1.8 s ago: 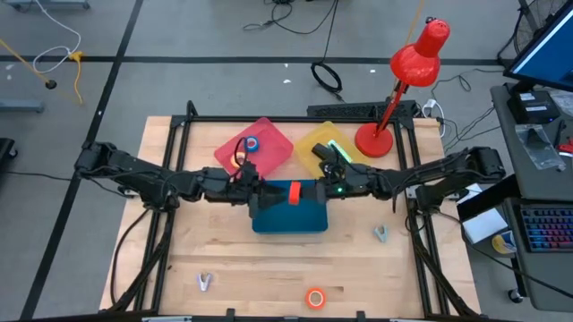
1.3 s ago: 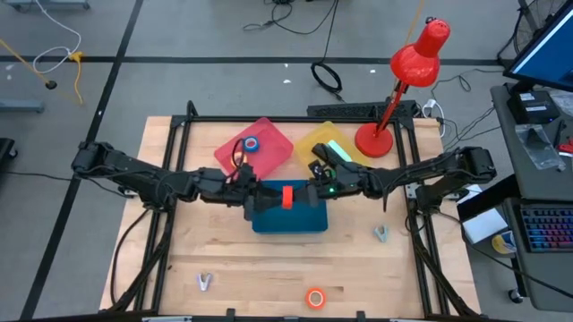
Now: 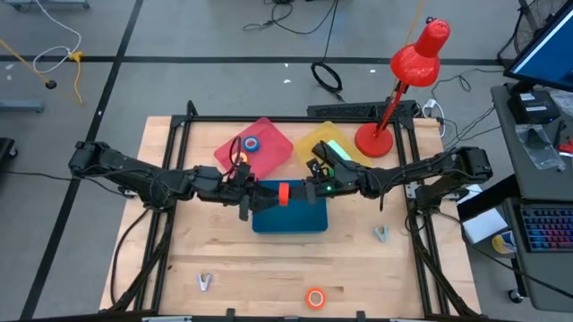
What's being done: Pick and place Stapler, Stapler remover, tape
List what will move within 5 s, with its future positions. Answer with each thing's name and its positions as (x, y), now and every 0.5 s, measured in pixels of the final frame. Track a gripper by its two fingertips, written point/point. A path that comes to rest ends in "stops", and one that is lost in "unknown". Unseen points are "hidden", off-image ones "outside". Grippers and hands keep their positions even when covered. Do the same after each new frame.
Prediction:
red tape roll: (284, 194) (284, 191) (280, 191) hidden hidden hidden hidden hidden hidden (265, 139) (265, 139)
robot's left gripper: (280, 193)/(280, 201) (286, 188)/(286, 195) (288, 196)/(288, 197) (257, 174)/(258, 175) (266, 145)/(267, 146) (274, 140)/(275, 141) (269, 139)/(271, 140) (269, 141)/(271, 142) (266, 137)/(274, 142) (281, 158)/(287, 168) (280, 195)/(285, 207)
robot's right gripper: (280, 193)/(280, 193) (280, 190)/(281, 190) (281, 195)/(281, 193) (286, 212)/(288, 209) (284, 208)/(282, 203) (297, 202)/(293, 196) (322, 185)/(320, 179) (327, 185)/(323, 178) (326, 185)/(323, 179) (331, 201)/(326, 195) (335, 208)/(328, 202)

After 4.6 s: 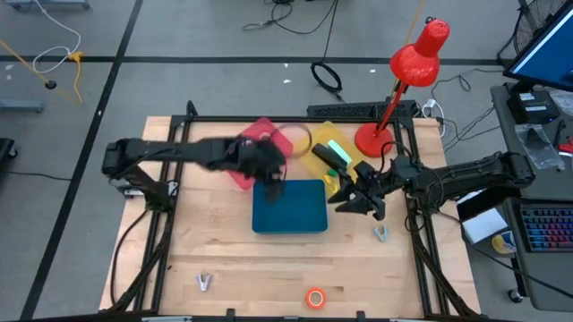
orange tape roll: (315, 298) (315, 298) (315, 298) (315, 298) (315, 298) (315, 298) (315, 298) (315, 298) (314, 299) (314, 298) (305, 272)
robot's left gripper: (283, 172)/(287, 183) (276, 197)/(281, 209) (248, 203)/(248, 215) (224, 204)/(221, 215) (222, 208)/(218, 219) (222, 208)/(218, 220) (222, 207)/(219, 218) (222, 207)/(219, 218) (222, 207)/(219, 218) (222, 207)/(219, 218) (222, 202)/(219, 212)
robot's right gripper: (334, 207)/(328, 201) (335, 207)/(328, 201) (342, 224)/(334, 216) (317, 264)/(315, 253) (318, 300)/(323, 294) (317, 296)/(325, 294) (319, 293)/(328, 290) (320, 296)/(328, 293) (315, 296)/(323, 292) (319, 289)/(325, 287) (313, 277)/(315, 276)

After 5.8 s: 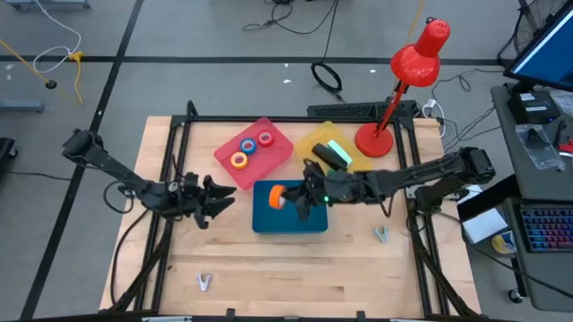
orange tape roll: (278, 197) (276, 191) (275, 192) (275, 192) (263, 192) (257, 160) hidden hidden hidden hidden (263, 157)
robot's left gripper: (235, 189)/(234, 199) (260, 188)/(262, 200) (274, 193)/(275, 203) (281, 194)/(281, 201) (271, 205)/(271, 206) (262, 162)/(263, 163) (267, 154)/(268, 155) (266, 158)/(268, 159) (265, 158)/(267, 160) (264, 159)/(269, 162) (257, 157)/(265, 163)
robot's right gripper: (282, 193)/(282, 192) (279, 186)/(280, 185) (278, 188)/(278, 187) (278, 186)/(279, 185) (287, 205)/(289, 198) (291, 212)/(292, 205) stops

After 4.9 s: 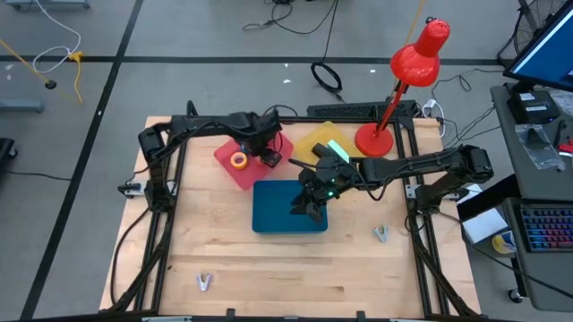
lavender staple remover: (204, 282) (204, 282) (204, 282) (204, 282) (204, 282) hidden hidden hidden hidden (237, 237) (273, 195)
robot's left gripper: (260, 156)/(268, 162) (243, 177)/(249, 187) (220, 213)/(228, 221) (197, 254)/(208, 260) (183, 279)/(196, 280) (187, 280)/(200, 282) (191, 278)/(203, 279) (194, 281)/(203, 282) (197, 279)/(200, 280) (235, 225)/(237, 225) (276, 185)/(278, 186)
robot's right gripper: (291, 212)/(292, 205) (294, 213)/(294, 205) (323, 209)/(322, 202) (352, 198)/(348, 192) stops

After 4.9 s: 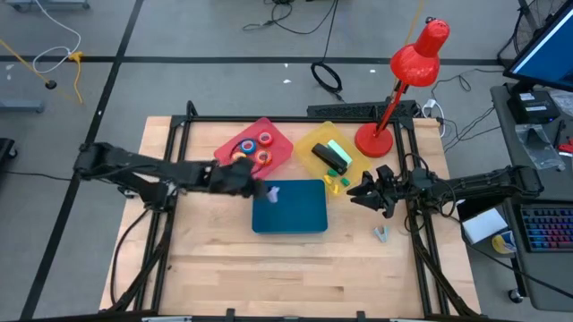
lavender staple remover: (272, 194) (275, 199) (277, 204) (279, 209) stops
robot's left gripper: (269, 189)/(271, 189) (285, 186)/(287, 188) (275, 196)/(277, 198) (277, 201)/(279, 204) (276, 202)/(283, 210) (277, 186)/(284, 196) (266, 191)/(272, 201) (241, 197)/(244, 206) (234, 204)/(235, 214) stops
robot's right gripper: (350, 198)/(347, 193) (350, 199)/(346, 193) (350, 199)/(346, 193) (350, 199)/(346, 193) (350, 199)/(346, 194) (352, 203)/(348, 198) (353, 219)/(349, 214) (356, 220)/(356, 215) (372, 224)/(377, 221) (384, 221)/(392, 221) (385, 219)/(394, 220)

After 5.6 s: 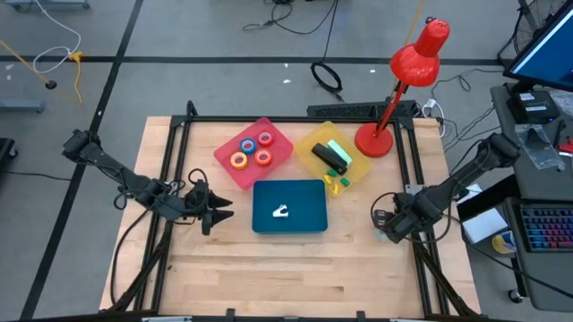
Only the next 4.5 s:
light blue staple remover: (381, 233) (381, 233) (381, 233) (378, 230) (368, 222) (332, 203) (308, 204) hidden hidden hidden
robot's right gripper: (391, 224)/(400, 225) (387, 226)/(397, 227) (386, 225)/(395, 225) (386, 226)/(391, 226) (368, 221)/(370, 221) (329, 193)/(329, 193) (301, 198)/(302, 197) (302, 205)/(303, 204) stops

